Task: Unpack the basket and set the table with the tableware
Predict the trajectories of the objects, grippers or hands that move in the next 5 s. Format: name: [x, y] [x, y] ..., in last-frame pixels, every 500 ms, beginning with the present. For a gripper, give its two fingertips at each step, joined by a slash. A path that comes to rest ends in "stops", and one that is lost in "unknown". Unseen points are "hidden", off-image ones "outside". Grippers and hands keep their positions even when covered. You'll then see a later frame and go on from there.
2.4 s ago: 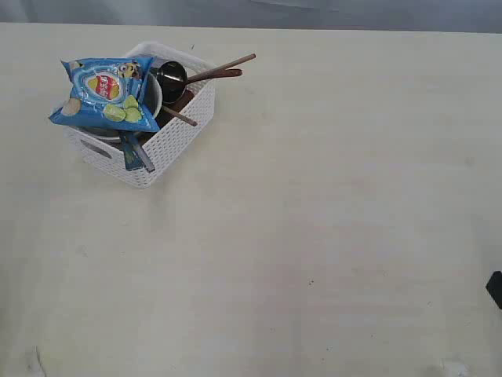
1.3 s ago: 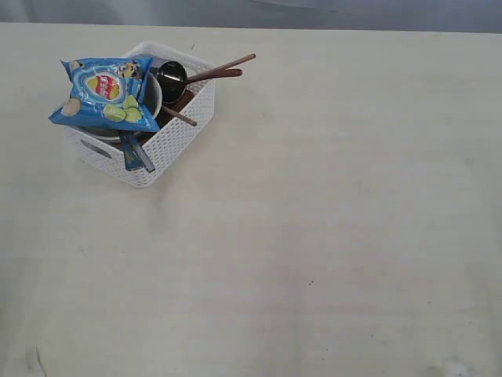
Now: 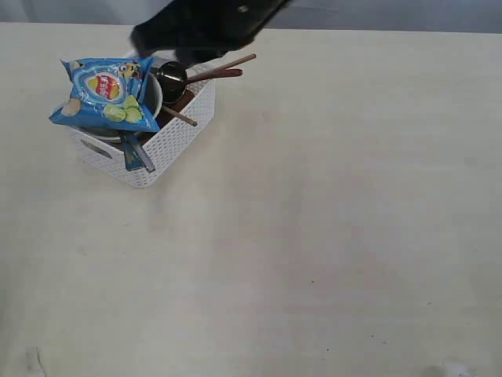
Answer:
blue chip bag: [104, 93] [104, 93] [104, 93] [104, 93] [105, 93] [114, 90] [107, 82] hidden hidden hidden [351, 130]
robot's right gripper: [184, 58]/[203, 51] [54, 90]/[97, 69] [42, 106]/[83, 85] [50, 89]/[90, 67] [57, 105]/[96, 85] [80, 99]/[92, 93] [81, 81]/[82, 80] outside outside [348, 93]/[349, 93] [335, 117]/[335, 117]

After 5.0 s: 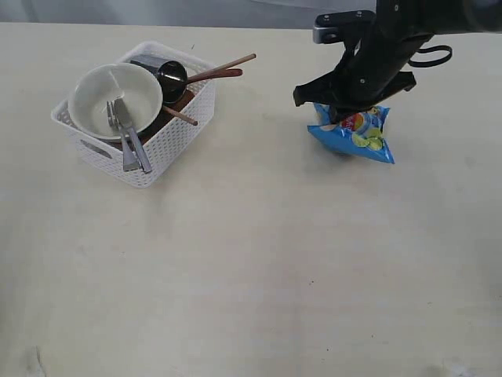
robot's right gripper: [335, 117]/[335, 117] [317, 114]/[351, 109] [337, 63]/[342, 62] [353, 90]/[353, 89] [350, 134]/[351, 134] [352, 113]/[353, 113] [330, 74]/[330, 74] [323, 57]/[324, 57] [324, 63]/[324, 63] [314, 61]/[315, 61] [246, 22]/[247, 22]

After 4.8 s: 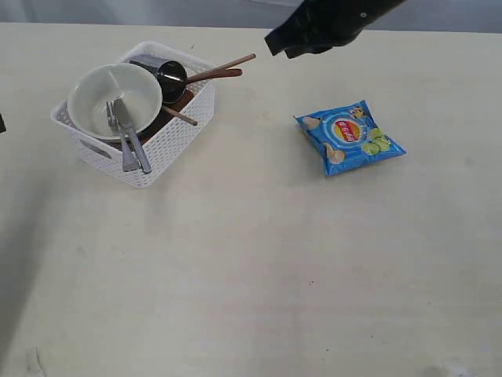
steel table knife: [133, 135] [133, 135] [133, 135] [133, 135] [133, 135] [133, 135] [133, 135] [133, 135] [138, 132] [149, 123] [144, 116]
robot's left gripper: outside outside [48, 93]/[48, 93] [76, 100]/[76, 100] [65, 116]/[65, 117] outside stops
robot's right gripper: [289, 52]/[289, 52] [158, 40]/[170, 33] [148, 65]/[167, 55] [145, 34]/[165, 26] [140, 83]/[157, 76] [109, 119]/[135, 102] [103, 127]/[126, 111] [99, 116]/[122, 101] [112, 122]/[123, 115] [112, 122]/[123, 115] [111, 98]/[114, 96]

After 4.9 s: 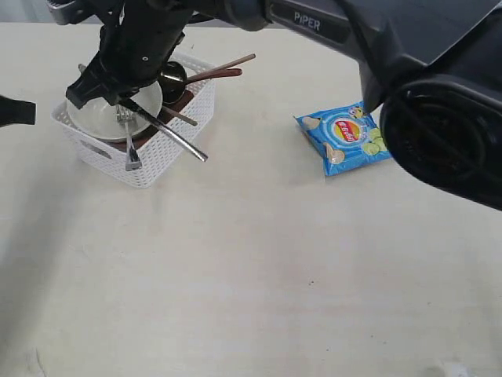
steel table knife: [143, 113] [146, 126] [146, 124] [147, 123] [147, 123] [147, 122] [146, 120] [144, 83] [155, 59] [193, 136] [208, 225]
robot's left gripper: outside outside/[0, 112] outside/[0, 112] outside/[0, 113] outside/[0, 113] outside/[0, 113] outside/[0, 113] outside/[0, 112] [2, 93]/[2, 93] stops
robot's right gripper: [107, 102]/[118, 95] [114, 94]/[114, 94] [112, 89]/[114, 88] [115, 118]/[134, 100] [132, 132]/[149, 114] [139, 141]/[153, 126] [145, 134]/[151, 129] [143, 107]/[149, 100] [159, 57]/[159, 47] [199, 135]/[189, 128] [218, 209]/[207, 207]

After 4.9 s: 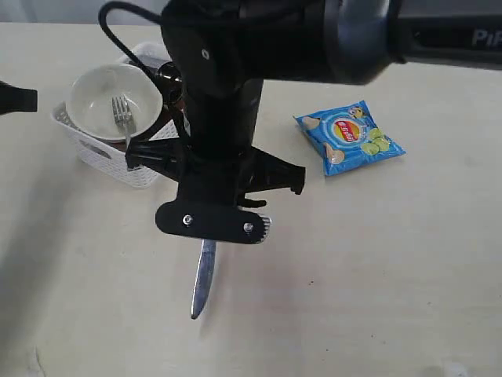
steel table knife: [210, 226] [197, 232] [190, 236] [194, 222] [197, 228] [200, 233] [203, 237] [204, 234] [206, 227] [210, 224] [211, 223]
robot's right gripper: [219, 210]/[207, 208] [199, 224]/[187, 223] [198, 207]/[188, 206] [197, 199]/[187, 198] [199, 200]/[190, 199] [203, 207]/[193, 206] [207, 213]/[197, 213] [205, 213]/[195, 213] [206, 205]/[197, 205] [213, 206]/[189, 205] [230, 204]/[203, 203]

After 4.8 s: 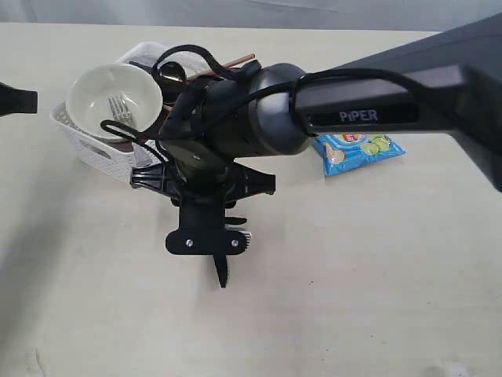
steel fork: [130, 132] [130, 132] [130, 132] [130, 132] [130, 132] [130, 132] [130, 132] [134, 122] [142, 96] [150, 70] hidden
robot's right gripper: [216, 202]/[191, 201] [208, 183]/[180, 172] [163, 81]/[168, 51] [144, 41]/[165, 27] [111, 94]/[131, 81] [111, 120]/[132, 107] [119, 137]/[139, 125] [108, 124]/[128, 111] [119, 137]/[132, 129] [133, 95]/[136, 93] outside

